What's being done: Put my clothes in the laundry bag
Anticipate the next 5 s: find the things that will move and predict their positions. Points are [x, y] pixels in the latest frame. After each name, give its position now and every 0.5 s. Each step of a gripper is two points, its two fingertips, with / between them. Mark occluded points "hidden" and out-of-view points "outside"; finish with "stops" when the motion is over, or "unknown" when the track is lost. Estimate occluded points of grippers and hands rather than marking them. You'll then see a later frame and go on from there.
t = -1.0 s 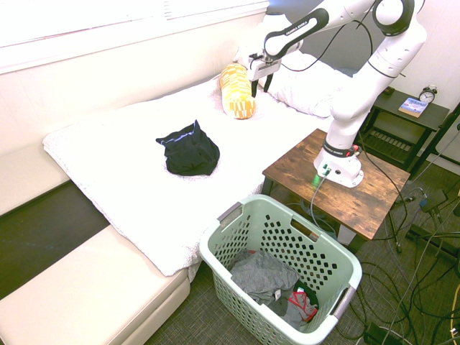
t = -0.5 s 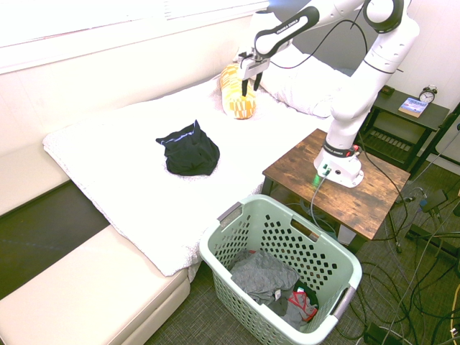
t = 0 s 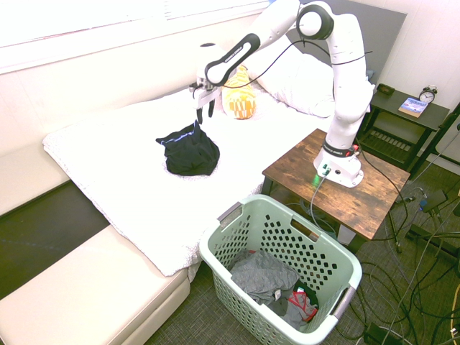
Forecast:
black garment: [190, 152] [190, 152] [190, 152] [190, 153] [190, 153] [189, 154] [183, 153] [177, 152] [195, 165] [248, 199] [272, 214]
robot gripper: [201, 124]/[210, 117] [196, 147]/[204, 139] [193, 163]/[202, 154] [193, 163]/[200, 156] [194, 163]/[198, 158] [194, 162]/[196, 160] [187, 151]/[188, 149] [180, 141]/[181, 138] [200, 150]/[201, 147] [263, 188]/[262, 185] [292, 208]/[288, 200]

